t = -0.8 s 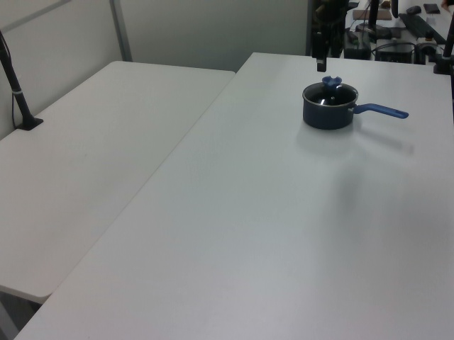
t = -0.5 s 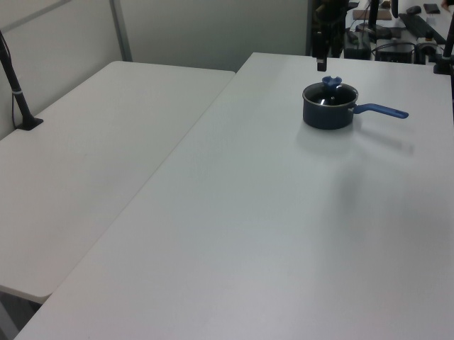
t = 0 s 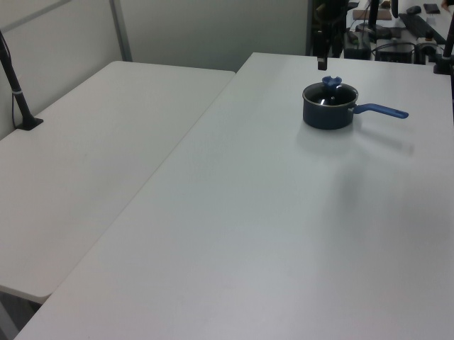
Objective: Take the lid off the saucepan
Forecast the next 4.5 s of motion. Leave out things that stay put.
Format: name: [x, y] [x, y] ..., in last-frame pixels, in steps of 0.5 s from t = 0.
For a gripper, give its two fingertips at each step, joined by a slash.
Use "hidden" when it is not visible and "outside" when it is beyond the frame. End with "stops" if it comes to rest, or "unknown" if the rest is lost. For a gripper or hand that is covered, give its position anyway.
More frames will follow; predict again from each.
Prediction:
glass lid with blue knob: [331, 93] [331, 93] [331, 93] [331, 93] [331, 93] [330, 93] [328, 87] [318, 119] [321, 158] [321, 171]
gripper: [336, 54]/[323, 69] [344, 38]/[336, 52] [346, 48]/[342, 61] [339, 67]/[335, 80] [336, 77]/[332, 89] [334, 80]/[331, 89] [332, 74]/[330, 82] [321, 106]/[320, 116] [323, 143]/[324, 155] [323, 156]/[322, 168]

